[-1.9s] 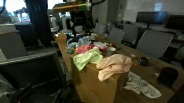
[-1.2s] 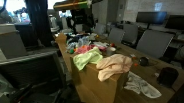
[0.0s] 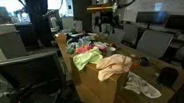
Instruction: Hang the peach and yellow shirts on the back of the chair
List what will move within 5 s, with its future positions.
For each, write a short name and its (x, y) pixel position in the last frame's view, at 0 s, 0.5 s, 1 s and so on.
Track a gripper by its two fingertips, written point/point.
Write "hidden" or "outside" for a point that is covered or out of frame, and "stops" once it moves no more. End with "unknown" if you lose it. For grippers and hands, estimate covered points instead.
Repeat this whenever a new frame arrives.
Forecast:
peach shirt: (114, 66) (114, 66) (114, 66) (114, 66) (114, 66) (114, 66) (114, 66) (116, 62) (120, 51) (122, 41) (106, 34)
gripper: (113, 33)/(101, 32) (119, 42)/(108, 39) (118, 48)/(108, 44) (115, 55)/(106, 49) (113, 61)/(105, 55) (115, 63)/(108, 57) (114, 64)/(111, 60) (114, 60)/(114, 59) (120, 43)/(119, 42) (119, 16)/(118, 15) (104, 1)/(103, 1)

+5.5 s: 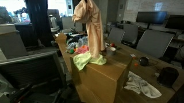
peach shirt: (92, 26) (76, 30) (62, 30) (52, 32) (47, 33) (46, 34) (43, 36) (40, 39) (37, 41) (37, 45) (39, 48)
gripper: (85, 3)/(85, 3) (72, 9)/(71, 9) (57, 9)/(56, 9) (47, 10)/(46, 10) (42, 11)/(41, 11) (40, 13)/(39, 13) (36, 17)/(35, 17) (29, 20)/(29, 20) (26, 24)/(25, 24) (29, 32)/(28, 32) (32, 39)/(32, 39)

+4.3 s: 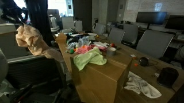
peach shirt: (36, 43) (38, 46) (40, 50) (41, 52) (41, 54) (42, 55) (42, 55) stops
gripper: (28, 28)/(27, 29) (31, 36)/(30, 36) (36, 41)/(35, 41) (38, 44)/(38, 44) (40, 47)/(39, 47) (43, 50)/(42, 51) (46, 49)/(41, 51) (50, 46)/(38, 50) (53, 38)/(41, 43) (57, 30)/(46, 35) (66, 27)/(55, 31)

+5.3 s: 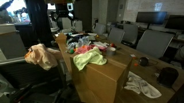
gripper: (72, 26)/(59, 27) (81, 28)/(70, 28) (87, 34)/(76, 35) (89, 41)/(78, 40) (91, 46)/(80, 45) (89, 50)/(78, 49) (89, 52)/(79, 51) (90, 55)/(80, 53) (93, 56)/(83, 55) (96, 56)/(86, 55) (97, 58)/(88, 56)

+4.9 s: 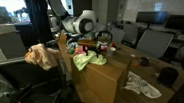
yellow-green cloth: (89, 59) (89, 59) (91, 59) (91, 48) (89, 34) (81, 27) (69, 27) (57, 29) (42, 32) (36, 33) (37, 34)
gripper: (97, 58)/(88, 56) (96, 59)/(91, 58) (95, 57)/(95, 57) (96, 43)/(96, 43) (90, 25)/(90, 25) (81, 17)/(80, 17) (70, 15)/(69, 15) (58, 17)/(57, 17) (42, 21)/(41, 21) (39, 20)/(38, 20) (40, 20)/(39, 20)

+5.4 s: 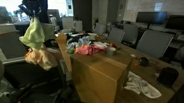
yellow-green cloth: (37, 34) (32, 40) (31, 44) (32, 45) (36, 47) (40, 50) (41, 51) (41, 51) (41, 52) stops
gripper: (36, 23)/(35, 23) (28, 31)/(27, 32) (26, 35)/(26, 35) (30, 36)/(29, 36) (38, 38)/(37, 38) (46, 43)/(45, 43) (46, 44)/(46, 45) (46, 43)/(45, 44) (45, 45)/(44, 45) (46, 47)/(45, 48) (48, 45)/(44, 48)

